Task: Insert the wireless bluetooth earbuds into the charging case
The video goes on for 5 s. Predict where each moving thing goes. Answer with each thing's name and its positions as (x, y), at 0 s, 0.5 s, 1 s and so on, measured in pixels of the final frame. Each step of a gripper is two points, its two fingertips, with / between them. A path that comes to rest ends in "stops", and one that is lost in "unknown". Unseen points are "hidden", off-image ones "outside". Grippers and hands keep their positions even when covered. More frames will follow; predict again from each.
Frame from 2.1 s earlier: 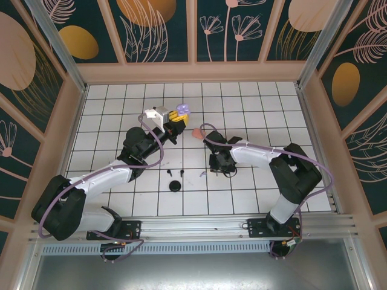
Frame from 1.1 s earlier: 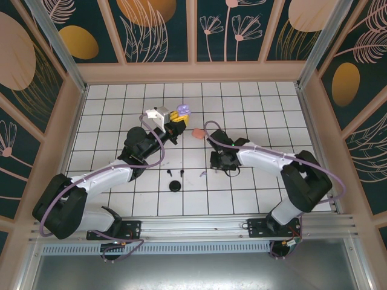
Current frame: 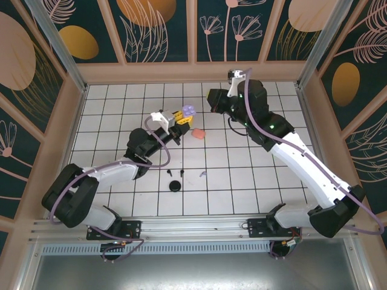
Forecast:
purple charging case: (189, 111) (199, 100) (199, 98) (199, 98) (199, 98) (199, 98) (199, 97) (199, 98) (199, 101) stops
purple earbud: hidden hidden (204, 98) hidden hidden hidden hidden hidden (199, 104) stops
robot's left gripper: (189, 114)/(191, 116) (199, 103)/(201, 106) (200, 100)/(202, 103) (200, 100)/(202, 103) (200, 100)/(202, 103) (201, 101)/(202, 103) (200, 100)/(202, 103) (200, 100)/(202, 103) (199, 104)/(201, 107) stops
robot's right gripper: (210, 92)/(212, 92) (211, 84)/(212, 84) (208, 91)/(210, 90) (203, 92)/(205, 92) (202, 93)/(204, 92) (203, 92)/(205, 92) (201, 95)/(202, 95) (193, 98)/(206, 94) (212, 85)/(214, 85) (207, 103)/(207, 103) (202, 104)/(203, 104)

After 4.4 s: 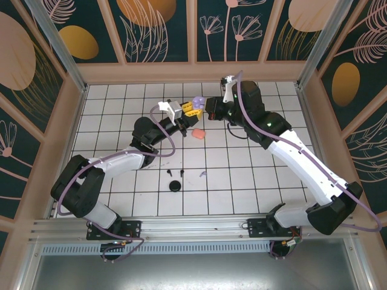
purple charging case: (198, 103) (198, 103) (198, 103) (197, 103) (196, 104) (196, 104) (195, 105) (194, 105) (193, 106) (182, 105) (172, 107)
purple earbud: (198, 105) (197, 105) (197, 106) (195, 106) hidden hidden hidden hidden (191, 109) (181, 108) (171, 110)
robot's left gripper: (199, 106)/(201, 109) (199, 107)/(201, 110) (199, 106)/(201, 109) (198, 106)/(200, 109) (198, 107)/(200, 110) (197, 107)/(199, 110) (197, 107)/(199, 110) (197, 107)/(199, 110) (198, 108)/(199, 111) (184, 107)/(186, 109) (173, 111)/(175, 113)
robot's right gripper: (207, 103)/(207, 103) (204, 104)/(204, 104) (200, 104)/(200, 104) (200, 104)/(200, 104) (200, 100)/(203, 101) (192, 103)/(198, 103) (192, 103)/(197, 103) (192, 104)/(196, 103) (201, 98)/(210, 96) (214, 132)/(223, 133) (208, 166)/(218, 170)

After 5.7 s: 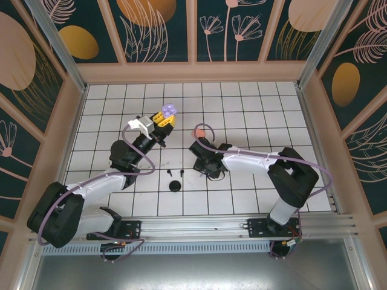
purple charging case: (169, 111) (168, 111) (168, 111) (168, 111) (169, 111) (172, 113) (179, 114) (187, 112) (188, 109) stops
purple earbud: (167, 114) (166, 114) (166, 114) (166, 114) (167, 114) (170, 116) (176, 117) (185, 115) stops
robot's left gripper: (170, 113)/(173, 115) (169, 114)/(172, 116) (170, 114)/(172, 116) (170, 114)/(172, 116) (170, 114)/(172, 117) (173, 116)/(175, 119) (180, 117)/(182, 121) (188, 115)/(190, 118) (189, 112)/(191, 115) stops
robot's right gripper: (199, 167)/(209, 171) (200, 169)/(209, 172) (200, 169)/(208, 172) (202, 171)/(208, 173) (203, 171)/(207, 173) (205, 156)/(209, 158) (212, 108)/(216, 109) (210, 91)/(214, 92) (200, 95)/(204, 95) (192, 102)/(196, 102) (191, 105)/(195, 105)

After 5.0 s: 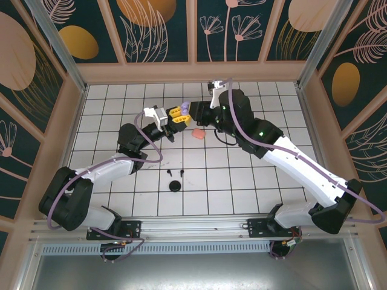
robot's right gripper: (191, 105)/(195, 105) (191, 105)/(195, 105) (193, 103)/(196, 102) (193, 100)/(196, 100) (191, 101)/(194, 101) (192, 104)/(194, 104) (193, 104)/(195, 104) (190, 105)/(193, 104) (185, 104)/(194, 103) (184, 99)/(200, 98) (205, 79)/(209, 79)

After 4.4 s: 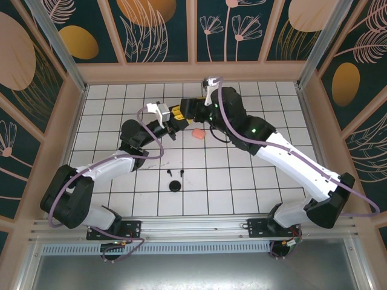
purple charging case: hidden hidden (195, 112) (195, 117) (200, 120) (215, 140) (216, 141) stops
robot's left gripper: (191, 109)/(192, 112) (192, 111)/(194, 114) (194, 113)/(196, 116) (197, 116)/(198, 119) (200, 121)/(201, 123) (213, 139)/(215, 139) (210, 139)/(219, 138) (197, 109)/(209, 111) (148, 108)/(169, 107) (121, 114)/(140, 105) (114, 118)/(131, 107)
robot's right gripper: (184, 101)/(198, 100) (199, 83)/(209, 84) (192, 94)/(192, 94) (199, 106)/(199, 106) (231, 122)/(239, 125) (233, 136)/(242, 140) (232, 133)/(243, 138) (222, 146)/(233, 150) (190, 174)/(204, 175) (171, 181)/(186, 182) (168, 183)/(182, 184)

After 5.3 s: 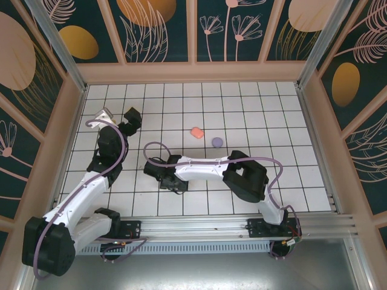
black charging case: (175, 186) (175, 186) (187, 167) (203, 144) (211, 132) (208, 126) (202, 123) stops
robot's left gripper: (114, 120)/(131, 109) (117, 119)/(132, 108) (126, 117)/(141, 109) (146, 113)/(160, 108) (170, 120)/(182, 119) (181, 125)/(189, 127) (192, 127)/(198, 130) (195, 123)/(200, 125) (196, 123)/(200, 124) stops
robot's right gripper: (169, 184)/(182, 185) (171, 184)/(181, 185) (173, 171)/(183, 173) (200, 139)/(209, 143) (208, 127)/(216, 131) (206, 120)/(213, 126) (200, 116)/(206, 123) (196, 118)/(202, 125) (196, 118)/(201, 125) (196, 118)/(202, 125) (203, 104)/(212, 115)

